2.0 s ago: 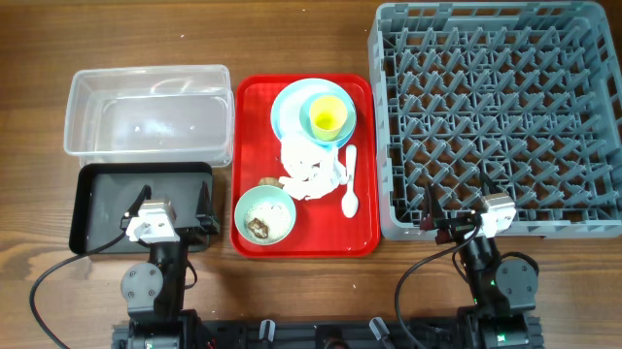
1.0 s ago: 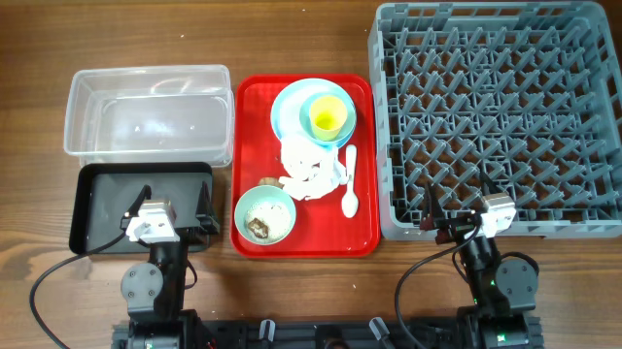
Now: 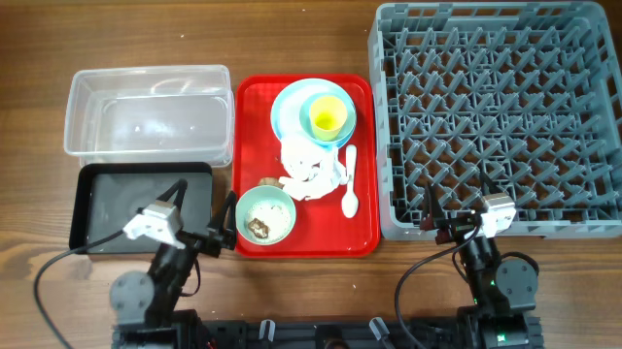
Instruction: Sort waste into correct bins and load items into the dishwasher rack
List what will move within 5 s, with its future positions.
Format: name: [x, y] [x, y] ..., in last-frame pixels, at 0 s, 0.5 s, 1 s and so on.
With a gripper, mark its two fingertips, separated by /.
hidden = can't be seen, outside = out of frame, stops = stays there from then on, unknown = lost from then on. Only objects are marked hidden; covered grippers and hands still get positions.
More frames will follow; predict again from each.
crumpled white napkin: [301, 155] [301, 155] [301, 155] hidden hidden hidden hidden hidden hidden hidden [174, 133]
robot's left gripper: [182, 180]/[230, 191] [208, 175]/[229, 176] [205, 214]/[210, 212] [309, 192]/[339, 189] [285, 151]/[317, 144] [288, 167]/[309, 162] [299, 157]/[299, 157] [258, 128]/[258, 128] [165, 123]/[174, 114] [195, 155]/[227, 130] [315, 201]/[335, 208]

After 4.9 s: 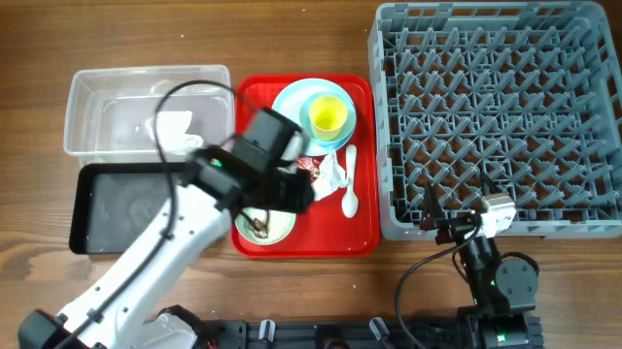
crumpled white napkin: [316, 179] [316, 179] [316, 179] [316, 179] hidden hidden hidden [179, 114] stops
robot's left gripper: [296, 194]/[311, 196] [329, 200]/[353, 213] [317, 180]/[343, 193] [323, 182]/[327, 184] [323, 161]/[324, 162] [186, 94]/[186, 94] [167, 120]/[197, 101] [221, 150]/[233, 144] [319, 168]/[323, 168] [301, 182]/[322, 172] [297, 174]/[313, 164]

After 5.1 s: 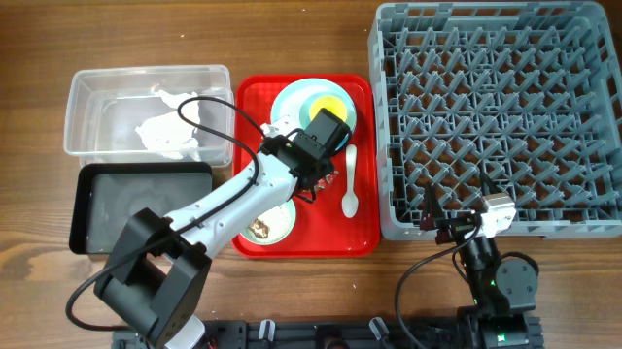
red candy wrapper: [309, 168] [309, 168] [309, 168] [309, 168] [309, 168] [311, 168] hidden hidden [196, 130] [194, 132] [192, 134]
robot's left gripper: [297, 173]/[313, 163] [296, 172]/[309, 164] [295, 175]/[308, 167] [295, 176]/[308, 169] [297, 174]/[307, 168] [301, 170]/[302, 170] [284, 143]/[284, 143] [187, 112]/[187, 112] [171, 130]/[184, 102] [200, 170]/[226, 147] [262, 194]/[262, 193]

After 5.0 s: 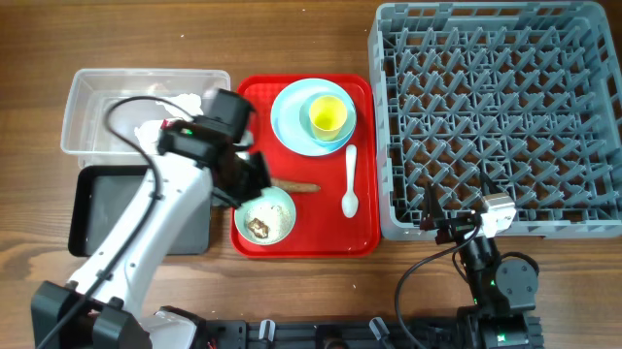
robot's left gripper: [262, 194]/[262, 193] [296, 225]/[311, 225] [289, 216]/[310, 213] [286, 218]/[303, 216] [284, 214]/[298, 213] [290, 212]/[290, 212] [290, 222]/[290, 222] [294, 218]/[298, 219] [296, 217]/[303, 217] [293, 219]/[300, 220] [296, 220]/[296, 220]

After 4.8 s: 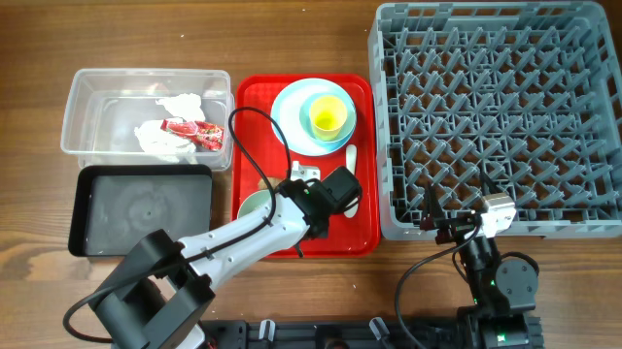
mint green bowl: [267, 219] [260, 209] [252, 198] [205, 194] [155, 189] [147, 180] [142, 175] [125, 176] [121, 178] [126, 180] [149, 194]
brown food scrap: hidden hidden [246, 207] [201, 204] [152, 199] [143, 189] [137, 189] [116, 221] [106, 241] stops
white rice: hidden hidden [251, 202] [206, 199] [155, 194] [143, 189] [139, 203] [133, 217] stops
robot's left gripper: [294, 219]/[298, 220] [298, 219]/[298, 219] [276, 189]/[276, 189] [248, 179]/[248, 179] [155, 165]/[155, 165] [142, 159]/[142, 159] [138, 158]/[138, 158] [106, 175]/[106, 175] [105, 171]/[105, 171] [109, 173]/[109, 173] [134, 183]/[134, 183]

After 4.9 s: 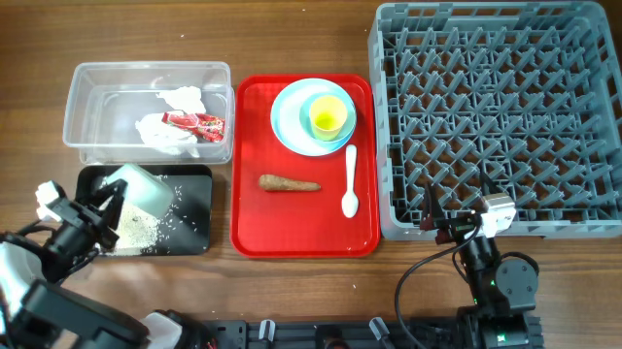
mint green bowl: [141, 191] [183, 205] [225, 219] [252, 227] [257, 227] stops
robot's left gripper: [124, 182]/[124, 182] [189, 194]/[189, 194] [235, 202]/[235, 202] [290, 221]/[290, 221] [283, 218]/[301, 215] [294, 181]/[298, 180] [283, 194]/[287, 192] [279, 178]/[292, 171] [283, 182]/[298, 170] [279, 187]/[293, 176] [281, 190]/[294, 171]

